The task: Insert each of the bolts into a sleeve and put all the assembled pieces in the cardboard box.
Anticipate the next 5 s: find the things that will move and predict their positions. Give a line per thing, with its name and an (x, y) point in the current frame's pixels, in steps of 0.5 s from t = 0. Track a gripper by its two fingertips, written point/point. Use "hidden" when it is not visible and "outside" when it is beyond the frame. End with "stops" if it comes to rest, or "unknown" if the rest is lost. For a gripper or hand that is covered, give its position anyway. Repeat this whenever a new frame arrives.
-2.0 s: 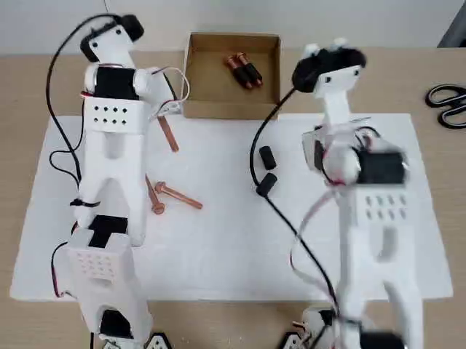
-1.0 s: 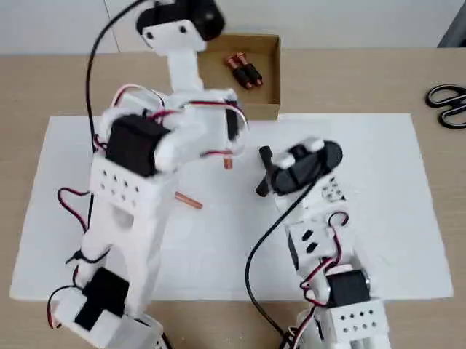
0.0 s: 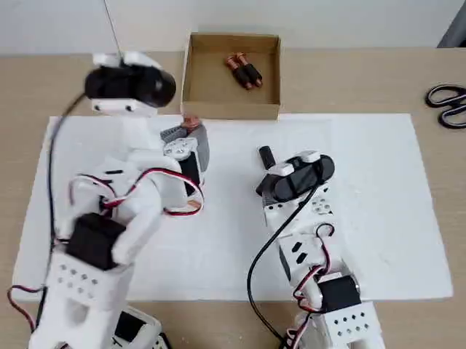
copper bolt: (194, 153) (210, 155) (219, 163) (224, 164) (225, 160) (228, 162) (231, 167) (235, 172) (237, 179) (239, 188) (241, 195)
left gripper: (184, 128)/(200, 125) (197, 134)/(213, 131) (206, 145)/(220, 141) (210, 147)/(225, 143) (211, 144)/(226, 140) (213, 146)/(229, 143) (217, 151)/(232, 148) (221, 156)/(236, 153) (224, 164)/(238, 161) (226, 175)/(240, 172) (228, 184)/(242, 182)
right gripper: (269, 182)/(285, 175) (252, 194)/(268, 187) (246, 199)/(261, 192) (243, 201)/(258, 193) (238, 204)/(253, 195) (234, 205)/(250, 196) stops

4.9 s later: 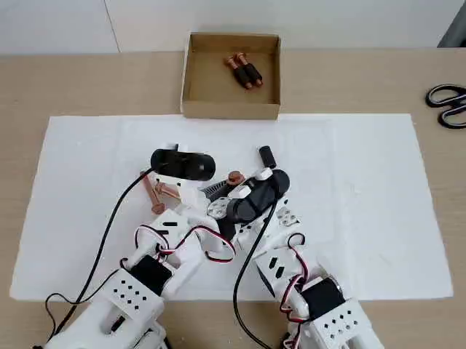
left gripper: (228, 183)/(242, 181) (229, 186)/(244, 186) (218, 188)/(241, 190) (188, 189)/(233, 193) (130, 182)/(178, 171) (90, 202)/(139, 189) (91, 203)/(140, 191) stops
right gripper: (233, 207)/(248, 198) (233, 207)/(249, 198) (234, 206)/(249, 198) (234, 206)/(249, 197) (239, 202)/(254, 194) (280, 177)/(295, 171) (272, 130)/(286, 125) (264, 83)/(278, 79) (261, 81)/(274, 78) (264, 83)/(281, 77) (268, 74)/(299, 60)

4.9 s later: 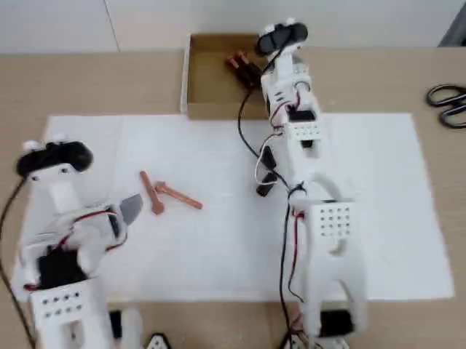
right gripper: (265, 79)/(296, 64) (278, 54)/(313, 42) (291, 30)/(330, 20) (326, 17)/(377, 14) (373, 22)/(436, 14) (362, 114)/(419, 109) (338, 145)/(385, 141) (305, 149)/(343, 145) (281, 148)/(316, 142) (262, 155)/(295, 148) (259, 159)/(284, 153)

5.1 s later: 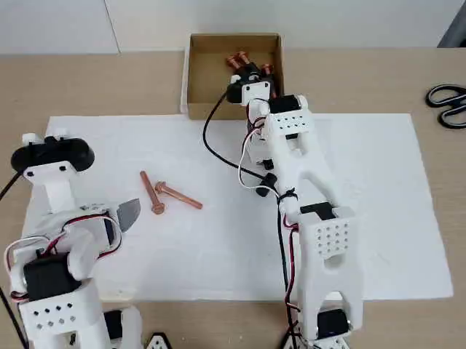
black sleeve: (267, 159) (275, 151) (283, 143) (295, 144) (305, 155) (308, 161) stops
left gripper: (89, 205)/(138, 198) (89, 205)/(138, 198) (89, 205)/(138, 198) (90, 203)/(139, 197) (110, 192)/(159, 188) (138, 188)/(187, 176) (154, 195)/(200, 179) (157, 197)/(202, 182) (158, 199)/(203, 185) (159, 200)/(205, 188) (160, 200)/(200, 188)
right gripper: (259, 159)/(282, 153) (267, 151)/(287, 146) (275, 143)/(291, 139) (287, 143)/(302, 140) (297, 153)/(312, 151) (300, 159)/(314, 156) stops

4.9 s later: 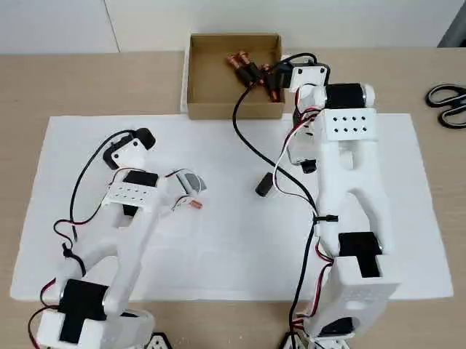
copper bolt: (178, 196) (176, 199) (170, 201) (168, 203) (168, 205) (169, 207) (170, 207) (173, 209) (171, 195) (162, 172) (152, 149)
left gripper: (160, 200)/(205, 188) (160, 199)/(181, 189) (160, 197)/(170, 192) (163, 195)/(172, 193) (166, 193)/(175, 195) (169, 194)/(178, 197) (170, 195)/(179, 198) (173, 196)/(182, 200) (171, 182)/(180, 186) (160, 159)/(171, 161) (147, 136)/(160, 137)

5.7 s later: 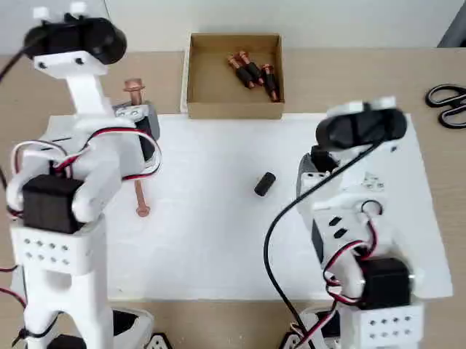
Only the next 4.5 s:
copper bolt: (137, 116) (170, 121) (203, 126) (231, 131) (233, 140) (236, 142) (237, 144) (235, 145) (234, 147) (240, 154)
left gripper: (129, 105)/(145, 103) (162, 108)/(177, 106) (194, 111)/(209, 109) (221, 117)/(235, 114) (223, 129)/(237, 127) (225, 130)/(240, 128) (226, 132)/(240, 130) (225, 133)/(240, 131) (223, 135)/(238, 133) (230, 143)/(244, 141)
right gripper: (308, 156)/(329, 153) (284, 168)/(304, 163) (260, 179)/(279, 172) (241, 188)/(259, 180) (240, 187)/(258, 179) (236, 191)/(254, 183) (234, 193)/(252, 184) (238, 190)/(256, 182) stops

